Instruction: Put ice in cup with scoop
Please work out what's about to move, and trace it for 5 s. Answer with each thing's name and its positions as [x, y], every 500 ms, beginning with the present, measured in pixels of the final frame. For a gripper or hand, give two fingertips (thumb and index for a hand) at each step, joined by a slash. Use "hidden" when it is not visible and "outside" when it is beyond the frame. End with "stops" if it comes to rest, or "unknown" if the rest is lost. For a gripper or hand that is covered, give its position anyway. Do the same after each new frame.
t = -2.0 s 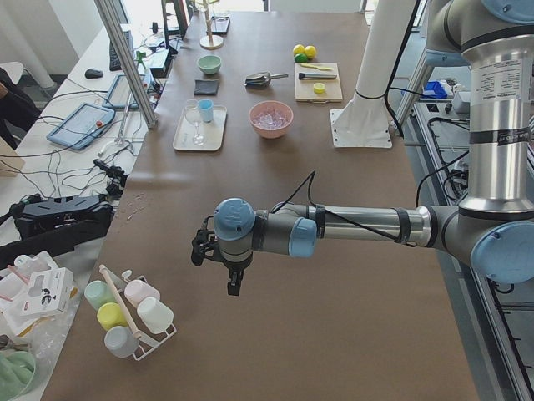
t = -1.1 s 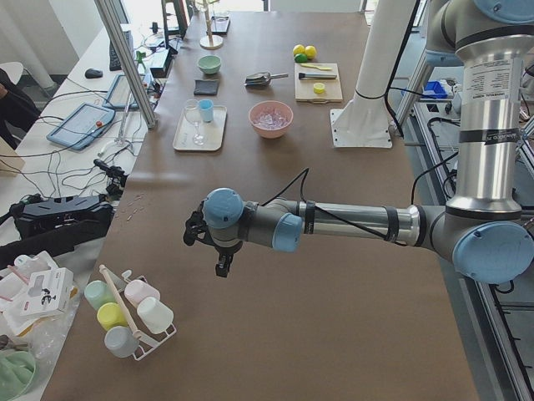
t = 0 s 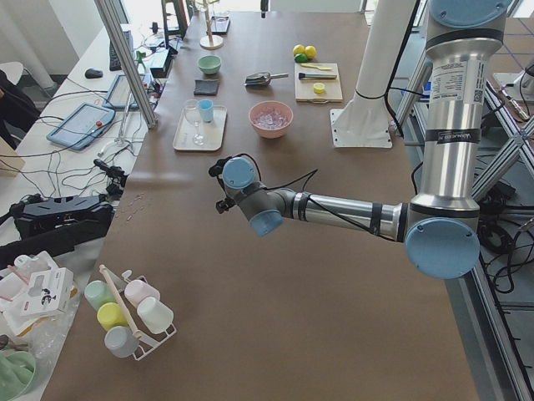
robot's left gripper: [226, 211]/[247, 197] [228, 187]/[251, 179] [236, 166]/[258, 167] [244, 147]/[264, 151] [253, 143]/[273, 145] [260, 142]/[280, 145] [258, 141]/[277, 143] stops
robot's right gripper: [263, 17]/[265, 10] [266, 35]/[268, 28] [271, 55]/[272, 48] [276, 68]/[277, 60] [281, 77]/[281, 67] [282, 79]/[281, 70] [281, 79]/[281, 71] [281, 81]/[281, 74] stops

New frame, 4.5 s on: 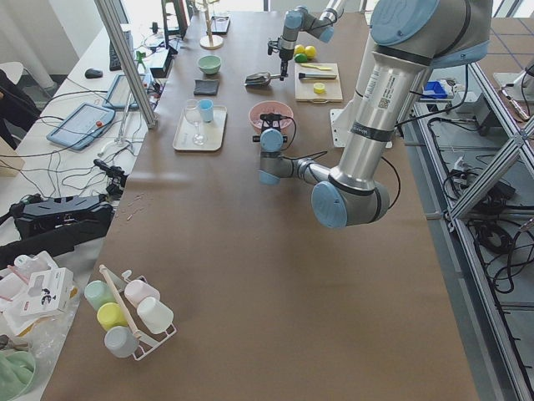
metal scoop: [262, 79] [260, 75] [259, 71] [251, 61] [239, 47] [238, 44] [250, 53] [263, 62] [278, 73] stops
robot's right gripper: [281, 81]/[281, 76] [281, 80]/[281, 77] [282, 75]/[282, 73] [270, 60]/[269, 58] [252, 38]/[250, 35] [255, 30]/[252, 28] [266, 35]/[262, 34] [281, 48]/[277, 48] [289, 51]/[285, 50] [292, 48]/[288, 47] [289, 53]/[285, 52]

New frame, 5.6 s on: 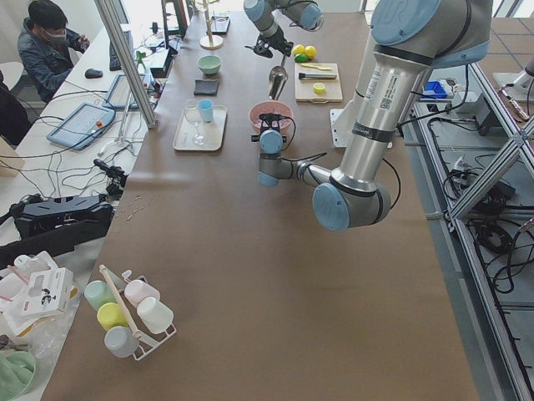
metal scoop: [278, 79] [279, 86] [280, 92] [279, 96] [278, 99] [276, 102] [273, 106] [272, 109] stops
hand on the left: outside outside outside outside outside outside [66, 49]/[66, 56] [87, 61]/[91, 71] [93, 65]/[97, 74] stops
hand on the right: [83, 43]/[87, 44] [84, 43]/[88, 44] [85, 44]/[90, 43] [86, 44]/[90, 43] [86, 44]/[90, 43] [85, 39]/[92, 38] [85, 30]/[97, 30] [101, 35]/[107, 34] stops
robot's right gripper: [291, 57]/[287, 56] [294, 62]/[290, 61] [293, 69]/[289, 67] [292, 73]/[288, 72] [290, 77]/[286, 76] [287, 81]/[284, 80] [286, 86]/[282, 84] [284, 91]/[280, 89] [284, 92]/[280, 90] [284, 93]/[280, 91] [281, 97]/[277, 95]

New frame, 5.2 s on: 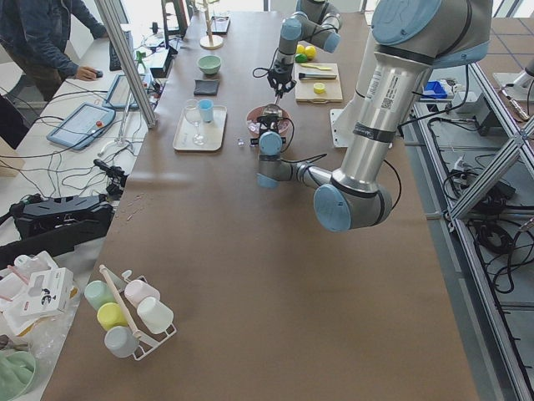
metal scoop: [272, 112] [273, 112] [275, 112] [276, 112] [277, 113] [278, 115] [281, 116] [284, 118] [284, 115] [275, 107] [265, 98]
robot's left gripper: [257, 140]/[276, 140] [256, 142]/[275, 141] [255, 143]/[275, 142] [254, 143]/[274, 142] [254, 143]/[273, 142] [253, 143]/[273, 142] [253, 143]/[273, 142] [253, 143]/[273, 142] [252, 143]/[272, 142] [250, 145]/[270, 143] [246, 146]/[267, 144]
robot's right gripper: [280, 97]/[276, 96] [281, 100]/[277, 98] [282, 100]/[278, 98] [284, 97]/[279, 95] [283, 98]/[279, 97] [284, 101]/[280, 100] [287, 107]/[283, 106] [287, 106]/[283, 105] [287, 103]/[283, 103] [284, 97]/[279, 97] [272, 84]/[267, 84]

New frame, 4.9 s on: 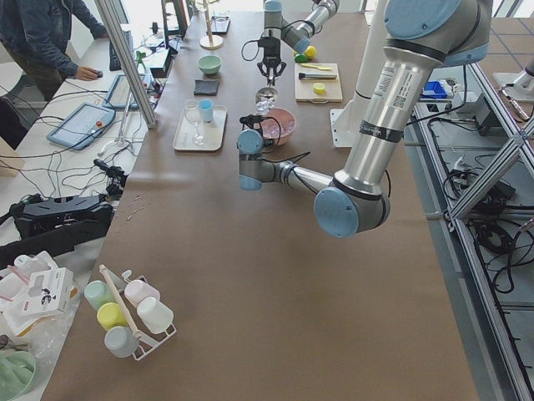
metal scoop: [266, 99] [258, 92] [242, 82] [226, 72] [214, 66] [210, 68] [208, 71] [213, 76] [218, 80] [220, 83] [221, 84]
hand on the left: [94, 69]/[99, 74] [94, 69]/[99, 74] [83, 66]/[87, 71] [70, 63]/[73, 69] [64, 60]/[66, 67] [73, 56]/[73, 63] [81, 53]/[80, 59] stops
hand on the right: [104, 36]/[109, 35] [104, 36]/[109, 35] [98, 39]/[103, 37] [92, 41]/[97, 39] [87, 44]/[92, 41] [86, 46]/[92, 42] [85, 48]/[91, 43] [82, 47]/[88, 43] [78, 45]/[86, 42] [79, 44]/[86, 41] [83, 43]/[89, 41]
robot's left gripper: [247, 146]/[267, 144] [250, 152]/[271, 148] [245, 167]/[266, 160] [238, 186]/[257, 174] [235, 205]/[252, 190] [237, 243]/[251, 222] [242, 274]/[250, 247] [244, 287]/[249, 259] [244, 287]/[249, 259] [246, 280]/[244, 252] [244, 280]/[243, 252]
robot's right gripper: [274, 86]/[270, 86] [261, 75]/[257, 75] [251, 66]/[247, 65] [241, 58]/[238, 58] [233, 58]/[230, 57] [230, 60]/[227, 59] [229, 62]/[227, 61] [231, 66]/[229, 65] [239, 69]/[237, 68] stops

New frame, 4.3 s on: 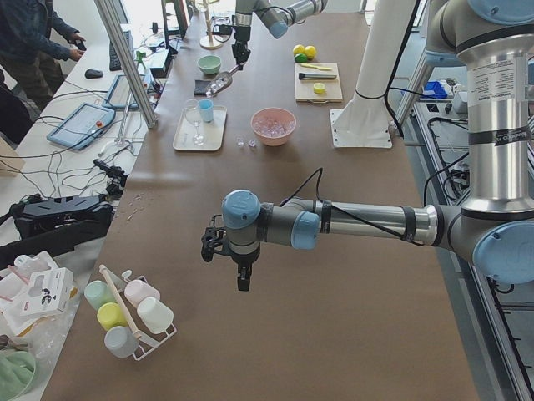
hand on the left: [83, 52]/[81, 57] [81, 52]/[81, 56] [78, 51]/[80, 56] [76, 52]/[81, 56] [87, 62]/[92, 67] [92, 65]/[96, 71] [93, 67]/[99, 71] stops
hand on the right: [77, 44]/[84, 42] [81, 44]/[88, 41] [85, 43]/[91, 40] [90, 42]/[95, 39] [101, 37]/[106, 35] stops
robot's left gripper: [246, 284]/[247, 255] [245, 279]/[244, 251] [243, 280]/[242, 252] [242, 279]/[244, 251] [242, 278]/[244, 250] [242, 278]/[244, 250] [242, 278]/[244, 250] [242, 278]/[244, 250] [243, 278]/[244, 250] [241, 277]/[243, 249] [238, 271]/[240, 243]
robot's right gripper: [241, 70]/[239, 69] [241, 71]/[239, 70] [242, 72]/[240, 71] [240, 71]/[238, 70] [238, 71]/[236, 70] [235, 70]/[234, 69] [236, 71]/[234, 70] [236, 71]/[234, 70] [237, 69]/[235, 68] [238, 65]/[237, 64] [239, 57]/[238, 57]

